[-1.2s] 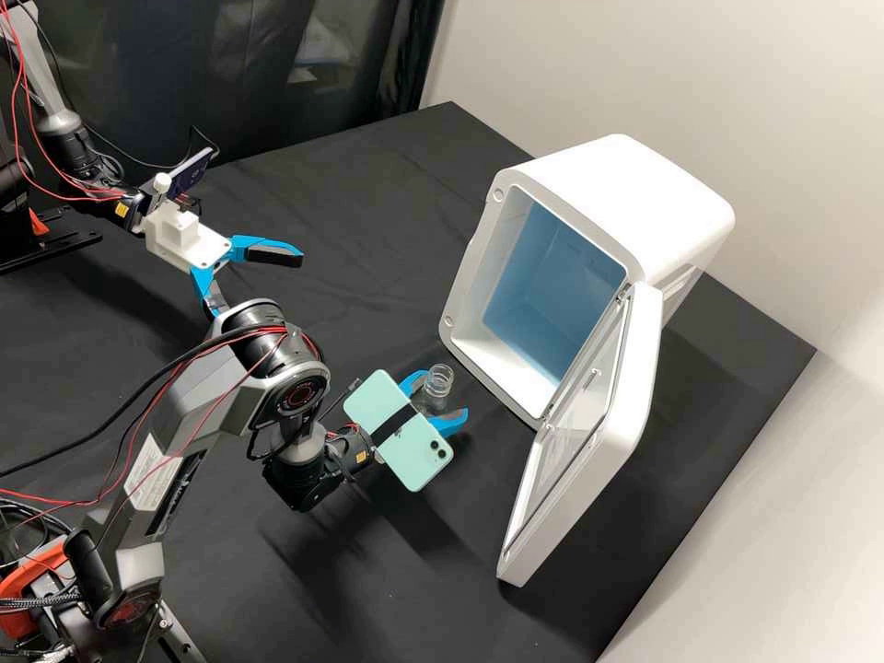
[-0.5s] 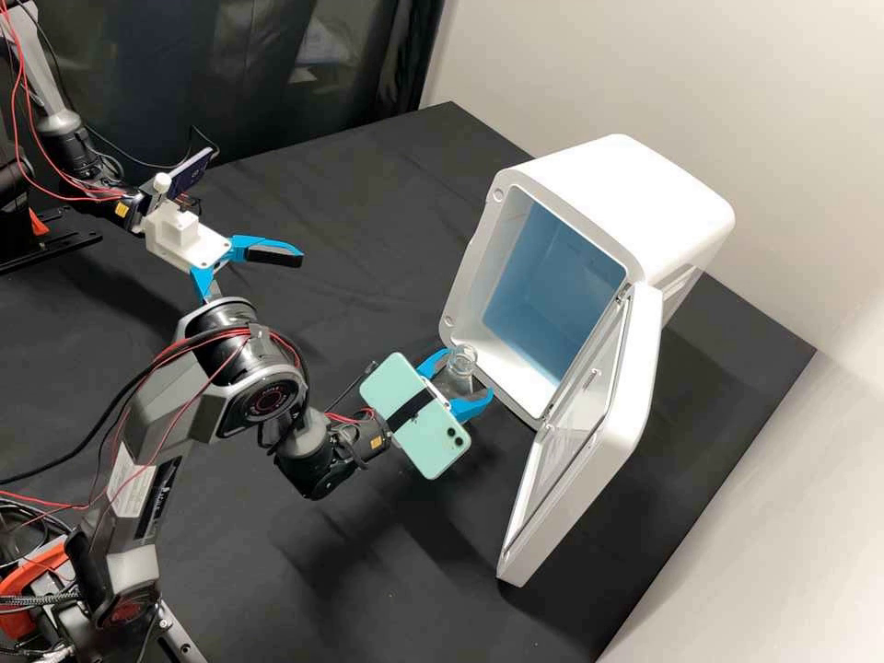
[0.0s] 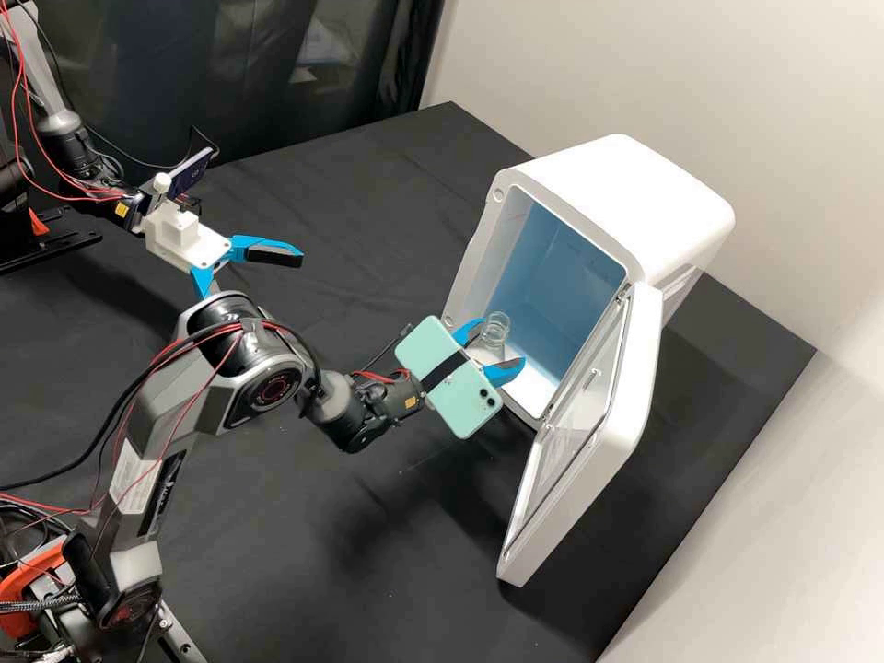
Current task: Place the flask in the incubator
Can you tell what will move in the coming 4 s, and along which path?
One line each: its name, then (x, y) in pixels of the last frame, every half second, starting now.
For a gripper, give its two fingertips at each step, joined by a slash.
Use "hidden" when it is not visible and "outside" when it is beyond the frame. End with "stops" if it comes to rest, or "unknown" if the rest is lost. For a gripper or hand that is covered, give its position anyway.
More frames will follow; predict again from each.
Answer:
clear glass flask: (488, 344) (522, 331) (544, 324) (542, 321) (538, 319) (540, 322) (544, 325) stops
right gripper: (485, 320)/(525, 360) (520, 309)/(559, 350) (539, 305)/(576, 345) (536, 301)/(572, 341) (530, 299)/(569, 338) (529, 298)/(572, 341) (529, 297)/(575, 345) (525, 292)/(579, 360) (521, 300)/(573, 374)

